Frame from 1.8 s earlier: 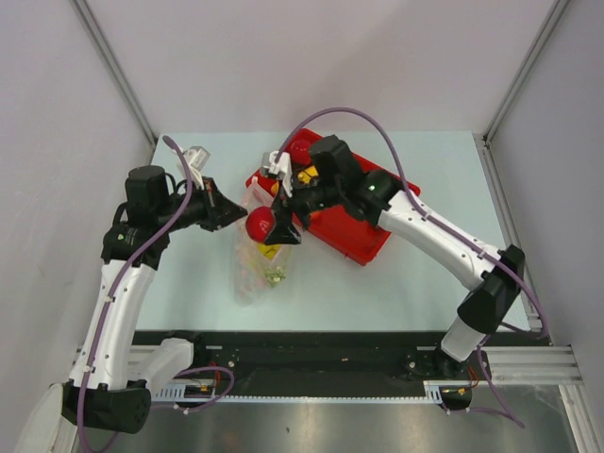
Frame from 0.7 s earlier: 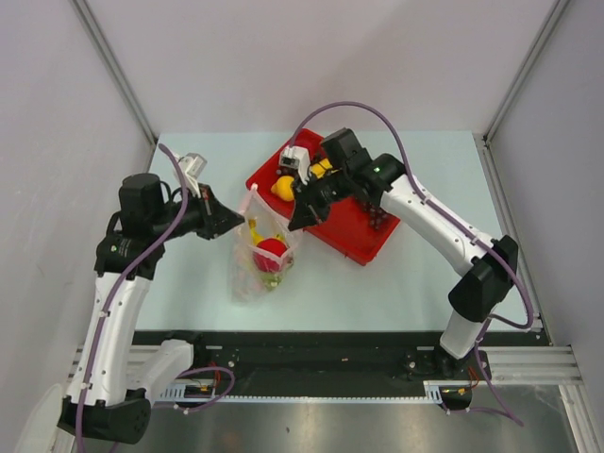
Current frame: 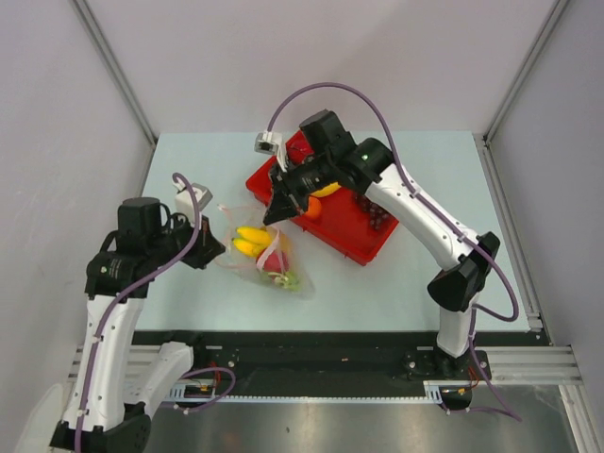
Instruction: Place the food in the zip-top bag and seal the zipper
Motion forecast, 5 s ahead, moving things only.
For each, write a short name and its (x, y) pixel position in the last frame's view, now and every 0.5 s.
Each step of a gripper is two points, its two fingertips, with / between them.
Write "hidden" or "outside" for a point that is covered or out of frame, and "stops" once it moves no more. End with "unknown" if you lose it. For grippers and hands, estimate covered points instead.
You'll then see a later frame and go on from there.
clear zip-top bag: (265, 252) (260, 239) (251, 242) (246, 243) (245, 243) (248, 243) (249, 243) stops
red apple: (274, 261) (268, 247) (264, 250) (257, 257) (256, 257) (257, 257) (259, 257) stops
orange: (309, 208) (309, 208) (309, 208) (309, 208) (312, 207) (304, 190) (253, 192) (241, 242) stops
large bunch of purple grapes: (373, 206) (373, 206) (373, 206) (373, 206) (373, 206) (373, 206) (373, 206) (373, 206) (373, 206) (373, 204) (363, 190)
yellow banana bunch: (258, 243) (246, 237) (240, 233) (237, 236) (237, 236) (239, 234) (241, 233) stops
green celery stalk: (286, 279) (275, 265) (268, 269) (260, 276) stops
robot's left gripper: (224, 247)/(224, 247) (220, 235)/(220, 235) (211, 235)/(211, 235) (210, 235)/(210, 235) (209, 234)/(209, 234) (213, 231)/(213, 231) (215, 228)/(215, 228) stops
robot's right gripper: (265, 221)/(265, 221) (284, 193)/(284, 193) (290, 188)/(300, 176) (306, 201)/(328, 192) (303, 213)/(323, 206) (299, 175)/(315, 168) (245, 214)/(247, 187) (266, 187)/(279, 160) (351, 198)/(374, 183) (368, 214)/(387, 200) (366, 199)/(367, 199)

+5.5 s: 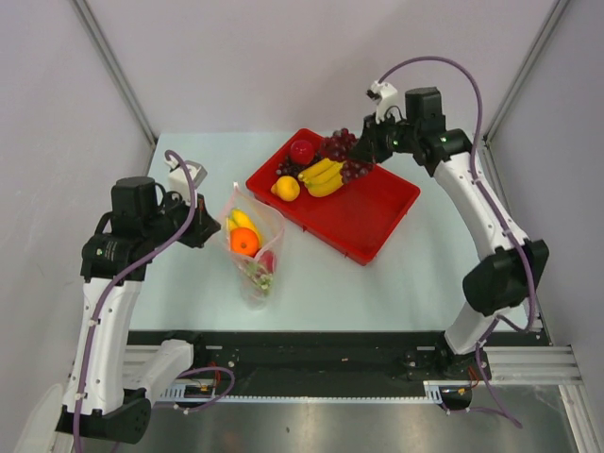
clear zip-top bag: (253, 245) (254, 245) (254, 247) (254, 249) (255, 252) (253, 261) (242, 267) (247, 259) (247, 257) (253, 250) (273, 250)
red apple: (261, 261) (262, 262) (262, 263) (263, 264) (265, 266) (255, 279) (238, 280) (240, 273) (241, 271) (252, 268) (289, 274)
orange: (244, 242) (245, 243) (245, 246) (245, 248) (245, 252) (242, 262) (237, 258) (242, 258) (243, 257) (247, 246) (287, 254)
large bunch of purple grapes: (345, 155) (277, 175) (264, 216) (256, 220) (255, 229) (255, 249) (248, 261) (252, 252) (252, 250) (253, 245) (269, 254)
yellow banana bunch: (244, 231) (246, 231) (247, 235) (248, 236) (250, 239) (255, 246) (256, 251) (257, 245) (257, 244) (262, 237) (302, 246)
green celery stalk: (260, 279) (261, 280) (261, 282) (262, 282) (263, 284) (248, 294) (225, 295) (231, 290) (231, 288) (242, 284) (270, 292)
robot's left gripper: (219, 225)/(219, 225) (221, 225)/(221, 225) (222, 230)/(222, 230) (224, 231)/(224, 231) (226, 229)/(226, 229) (230, 230)/(230, 230) (230, 230)/(230, 230) (234, 222)/(234, 222) (235, 221)/(235, 221) (228, 210)/(228, 210) (252, 222)/(252, 222)
robot's right gripper: (350, 154)/(351, 154) (284, 170)/(284, 168) (267, 210)/(268, 209) (258, 213)/(259, 212) (250, 217)/(251, 216) (255, 236)/(268, 212) (297, 241)/(304, 230) (276, 259)/(282, 250) (273, 266)/(280, 259) (281, 233)/(281, 233) (266, 235)/(266, 235)

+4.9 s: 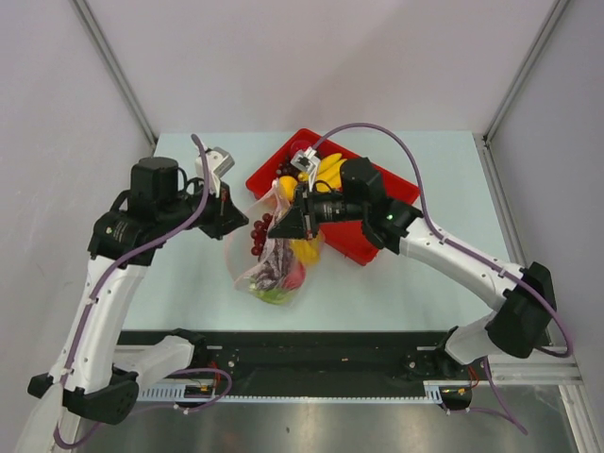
clear zip-top bag: (273, 250) (272, 248) (273, 246) (269, 251) (262, 256) (276, 286) (277, 300) (279, 299) (283, 290) stops
red apple: (290, 275) (284, 270) (281, 268) (274, 268) (271, 271) (266, 307) (260, 318) (260, 314) (265, 308) stops
orange: (288, 255) (286, 251) (285, 249) (273, 251) (269, 254) (274, 290) (273, 303) (275, 300) (280, 294) stops
large bunch of purple grapes: (270, 253) (263, 261) (257, 261) (248, 258) (245, 254) (258, 272) (273, 278) (281, 276) (278, 271) stops
yellow banana bunch: (303, 246) (299, 242) (297, 240) (286, 241) (280, 242) (297, 289) (296, 317) (297, 320) (302, 307) stops
green celery stalk: (273, 293) (259, 284) (256, 280) (252, 281) (251, 283) (250, 314) (251, 325) (254, 323) (257, 317) stops
robot's left gripper: (248, 219)/(248, 219) (260, 236)/(266, 239) (258, 233)/(266, 237) (252, 235)/(252, 235) (249, 232)/(249, 232) (259, 258)/(259, 258) (269, 272)/(269, 272) (272, 268)/(272, 268) (275, 262)/(275, 262) (277, 259)/(277, 259) (278, 257)/(278, 257)
robot's right gripper: (268, 234)/(268, 234) (263, 235)/(263, 235) (260, 226)/(260, 226) (265, 215)/(270, 212) (292, 206)/(300, 187) (297, 224)/(295, 196) (305, 244)/(297, 221) (326, 238)/(326, 220) (322, 262)/(324, 240) (306, 250)/(309, 229) (306, 258)/(309, 237)

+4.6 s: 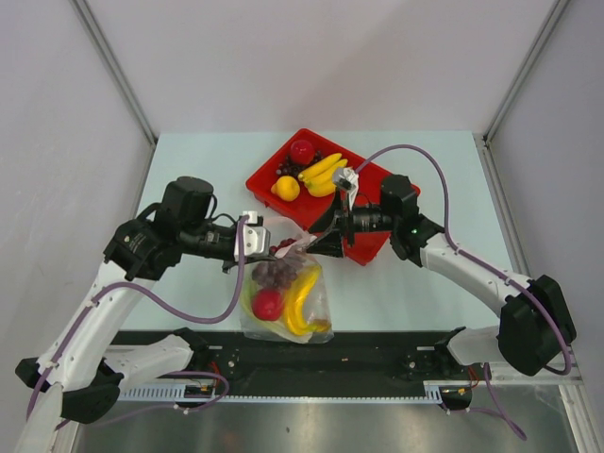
clear zip-top bag: (285, 286) (285, 286) (286, 286) (301, 279) (315, 275) (315, 280) (314, 278) (314, 272) (313, 269) stops
red apple: (268, 305) (268, 305) (270, 306) (285, 283) (307, 272) (302, 287) (302, 281) (303, 278) stops
orange: (283, 291) (283, 291) (285, 292) (312, 275) (332, 275) (326, 277) (323, 277) (324, 271) (323, 268) stops
large bunch of purple grapes: (277, 267) (277, 267) (278, 267) (295, 252) (315, 256) (302, 256) (304, 249) stops
yellow banana bunch: (304, 303) (304, 303) (306, 303) (305, 308) (308, 309) (325, 309) (319, 309) (325, 302) (323, 299) (312, 303) (320, 297)
green celery stalk: (259, 314) (259, 314) (260, 314) (287, 299) hidden hidden hidden hidden hidden hidden hidden
robot's left gripper: (277, 258)/(277, 258) (278, 257)/(278, 257) (278, 257)/(278, 257) (271, 213)/(278, 246) (301, 213)/(302, 239) (272, 238)/(276, 255) (276, 222)/(280, 230) (277, 230)/(280, 241) (276, 209)/(280, 216) (275, 203)/(281, 212) (284, 219)/(284, 219)
robot's right gripper: (305, 249)/(308, 231) (306, 258)/(310, 239) (305, 244)/(305, 244) (315, 243)/(315, 243) (317, 248)/(317, 248) (319, 247)/(319, 247) (317, 244)/(317, 244) (319, 239)/(319, 239) (316, 239)/(316, 239) (312, 238)/(312, 238) (311, 237)/(311, 237)

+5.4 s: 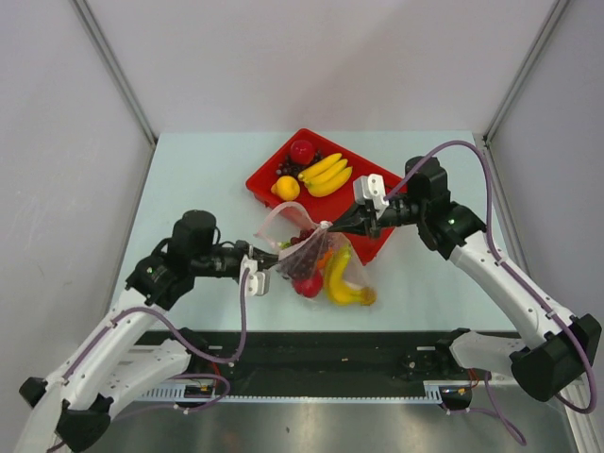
clear zip-top bag: (319, 260) (331, 261) (324, 265) (325, 263) (331, 265) (338, 267) (329, 259) (314, 258) (309, 258) (308, 260) (320, 258)
red apple: (308, 282) (326, 284) (313, 283) (315, 281) (319, 280) (322, 280) (324, 279) (310, 279) (304, 279) (303, 279) (310, 275)
orange: (326, 260) (339, 260) (328, 260) (329, 258) (333, 258) (336, 259) (332, 253) (312, 252) (313, 255) (315, 257) (323, 254)
large bunch of purple grapes: (299, 256) (312, 261) (306, 259) (308, 257) (312, 255) (316, 254) (310, 255) (289, 259) (290, 259) (293, 260) (302, 256)
yellow banana bunch: (345, 279) (363, 269) (351, 282) (354, 278) (357, 280) (358, 283) (360, 268) (342, 265) (340, 268) (340, 269) (346, 265)
green celery stalk: (299, 261) (304, 267) (301, 263) (301, 260) (306, 259) (311, 260) (302, 260) (284, 266) (281, 265) (281, 265) (293, 260)
robot's left gripper: (282, 259)/(282, 259) (280, 253)/(277, 272) (319, 214)/(321, 237) (327, 224)/(328, 226) (320, 227)/(320, 229) (315, 229)/(315, 231) (294, 229)/(294, 230) (269, 238)/(269, 239) (288, 232)/(288, 233) (300, 236)/(300, 237) (298, 240)/(298, 241)
robot's right gripper: (327, 227)/(327, 227) (331, 230)/(331, 230) (327, 232)/(327, 232) (326, 230)/(326, 230) (326, 228)/(326, 228) (327, 229)/(327, 229) (329, 222)/(329, 222) (342, 203)/(342, 199) (319, 236)/(318, 195) (308, 249)/(306, 231) (323, 229)/(323, 229)

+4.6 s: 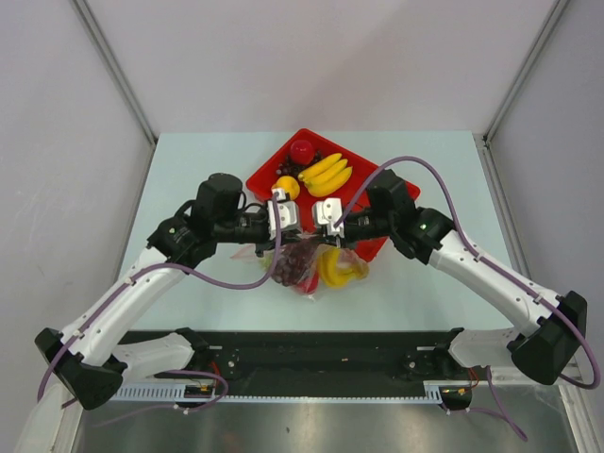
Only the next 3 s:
clear zip-top bag: (309, 261) (325, 257) (327, 253) (317, 269) (309, 292) (321, 281) (318, 274)
red apple: (304, 279) (312, 274) (318, 269) (307, 284) (293, 307) (302, 289) (301, 282)
orange: (316, 257) (326, 253) (331, 250) (323, 255) (315, 286) (321, 272) (321, 269)
large bunch of purple grapes: (293, 261) (306, 253) (314, 248) (307, 269) (305, 276) (313, 256) (311, 252)
yellow banana bunch: (341, 268) (348, 263) (355, 264) (345, 282) (331, 308) (337, 295) (334, 290)
green celery stalk: (281, 265) (298, 258) (302, 252) (291, 266) (283, 300) (301, 308) (303, 306)
robot's left gripper: (301, 237)/(302, 238) (293, 242)/(293, 243) (271, 238)/(272, 239) (261, 239)/(262, 240) (255, 245)/(256, 246) (278, 225)/(278, 226) (236, 169)/(262, 184)
robot's right gripper: (309, 240)/(309, 238) (331, 228)/(331, 228) (344, 228)/(344, 228) (340, 237)/(340, 237) (325, 252)/(325, 252) (337, 226)/(337, 225) (350, 197)/(368, 177)

